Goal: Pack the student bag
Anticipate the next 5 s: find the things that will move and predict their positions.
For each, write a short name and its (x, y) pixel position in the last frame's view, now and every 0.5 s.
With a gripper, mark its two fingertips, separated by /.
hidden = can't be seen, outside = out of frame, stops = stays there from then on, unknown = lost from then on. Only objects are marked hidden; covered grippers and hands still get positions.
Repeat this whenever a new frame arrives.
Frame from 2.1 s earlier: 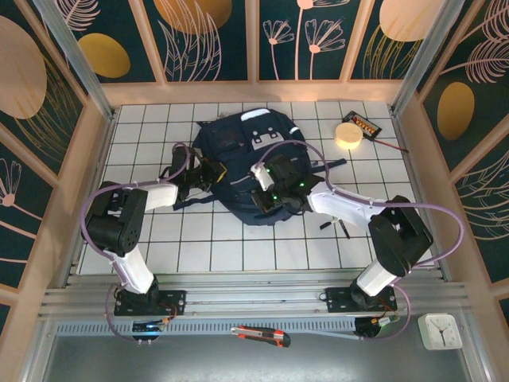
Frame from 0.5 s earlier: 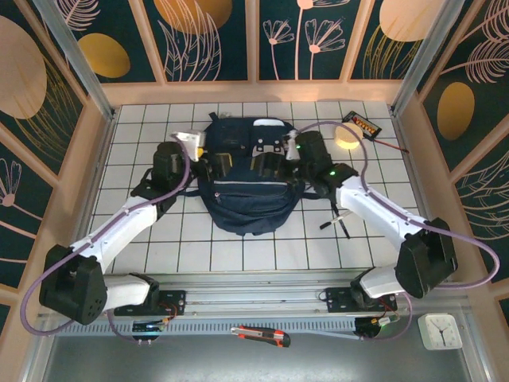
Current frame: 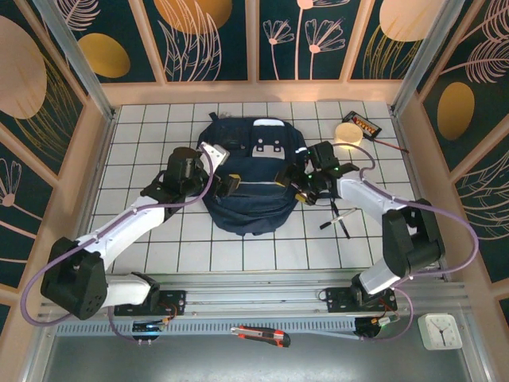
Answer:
navy blue backpack: (250, 174) (247, 173) (245, 172) (244, 172) (244, 171) (243, 170) (241, 169) stops
white marker with black cap: (338, 218) (338, 218) (338, 218) (338, 218) (338, 218) (338, 218) (338, 218) (338, 218) (338, 218) (336, 217) (333, 209)
left gripper: (239, 180)/(231, 192) (237, 182)/(228, 193) (239, 185)/(230, 195) (242, 194)/(235, 199) (241, 184)/(236, 188) (238, 171)/(234, 175) (236, 167)/(232, 172) stops
right gripper: (277, 182)/(297, 198) (267, 173)/(288, 192) (266, 172)/(285, 188) (266, 172)/(285, 188) (266, 171)/(284, 187) (278, 166)/(300, 183) (323, 184)/(344, 206) (346, 200)/(363, 222) (344, 203)/(356, 217) (345, 205)/(350, 211) (343, 196)/(348, 202)

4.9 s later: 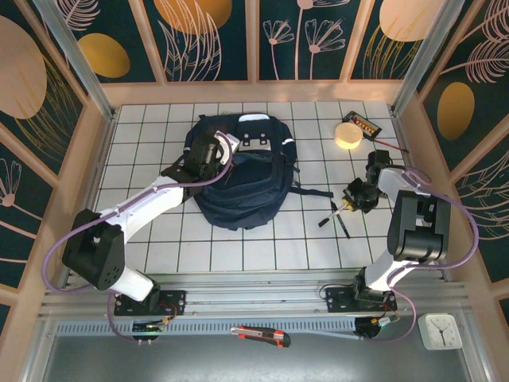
white marker with black cap: (334, 214) (331, 193) (334, 189) (339, 179) (335, 162) (306, 157) (269, 157) (251, 157) (251, 159) (251, 162) (250, 164)
left gripper: (232, 166)/(228, 171) (231, 166)/(229, 171) (232, 167)/(230, 172) (233, 166)/(230, 172) (236, 163)/(233, 169) (238, 158)/(235, 164) (239, 154)/(236, 160) stops
right gripper: (344, 202)/(348, 208) (342, 180)/(346, 185) (345, 173)/(349, 178) (351, 161)/(355, 166) (350, 146)/(354, 151) (320, 142)/(324, 147) (279, 142)/(283, 147) (260, 141)/(264, 147) (260, 143)/(264, 149) stops

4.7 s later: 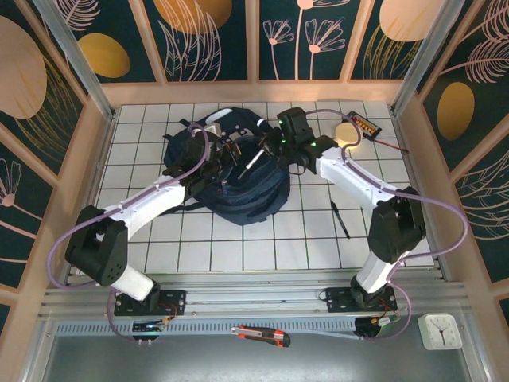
black pen: (340, 219) (340, 219) (340, 219) (340, 219) (340, 219) (340, 219) (340, 219) (340, 219) (339, 220) (335, 220) (325, 209)
right gripper: (260, 146)/(265, 151) (259, 147)/(264, 152) (258, 148)/(263, 154) (253, 147)/(261, 160) (253, 142)/(266, 159) (312, 152)/(331, 170) (327, 195)/(351, 210) (328, 210)/(352, 224) (327, 213)/(348, 226) (327, 216)/(339, 223) (322, 206)/(328, 210)

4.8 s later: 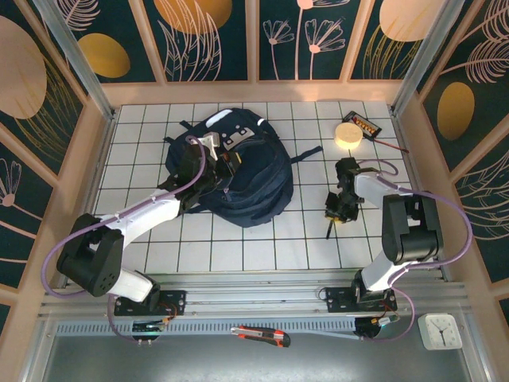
black pen: (332, 220) (316, 196) (300, 173) (271, 165) (248, 164) hidden hidden hidden hidden hidden hidden
left gripper: (239, 158)/(235, 164) (239, 158)/(235, 164) (239, 158)/(235, 164) (240, 158)/(236, 164) (241, 157)/(237, 164) (243, 157)/(239, 163) (247, 154)/(240, 163) (252, 149)/(239, 164) (217, 150)/(204, 173) (217, 159)/(206, 181) (218, 166)/(209, 187)
right gripper: (328, 217)/(336, 221) (314, 193)/(319, 198) (300, 169)/(302, 175) (273, 159)/(273, 165) (254, 156)/(255, 162) (265, 156)/(273, 164) (272, 157)/(285, 167) (270, 161)/(284, 171) (269, 154)/(292, 167) stops

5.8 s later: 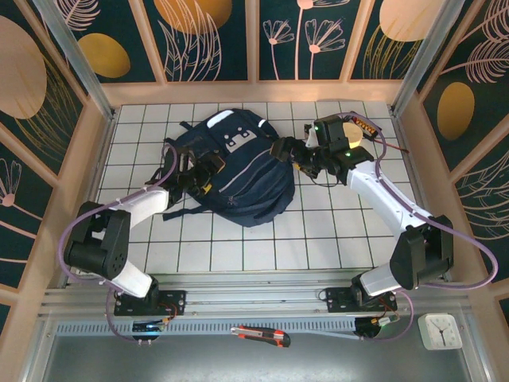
left gripper: (224, 163)/(211, 186) (222, 168)/(214, 183) (220, 173)/(217, 180) (221, 171)/(218, 176) (222, 162)/(220, 167) stops
right gripper: (271, 154)/(294, 166) (281, 149)/(297, 160) (291, 145)/(300, 154) (291, 146)/(299, 154) (269, 154)/(276, 160) (234, 177)/(240, 182) (236, 187)/(243, 191) (238, 190)/(244, 194) (240, 187)/(245, 191) (239, 189)/(243, 193) (247, 189)/(251, 193)

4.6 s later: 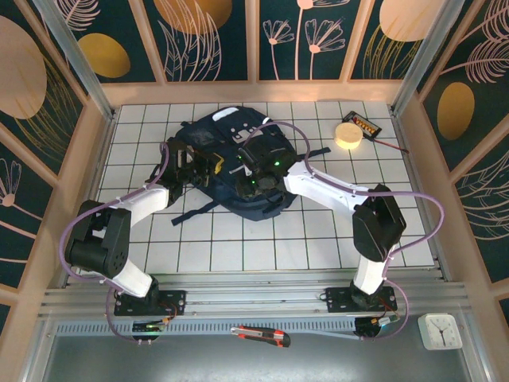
left gripper: (223, 159)/(221, 165) (223, 159)/(222, 165) (226, 160)/(223, 166) (219, 153)/(216, 158) (210, 142)/(202, 158) (200, 166)/(193, 188) (211, 164)/(207, 185) (214, 165)/(212, 184) (216, 171)/(214, 180) stops
right gripper: (239, 189)/(243, 193) (248, 189)/(252, 193) (263, 187)/(267, 190) (255, 186)/(259, 189) (237, 186)/(241, 189) (234, 185)/(238, 189) (233, 185)/(237, 189) (232, 185)/(236, 189) (232, 184)/(236, 188) (237, 183)/(241, 187) (246, 182)/(250, 186)

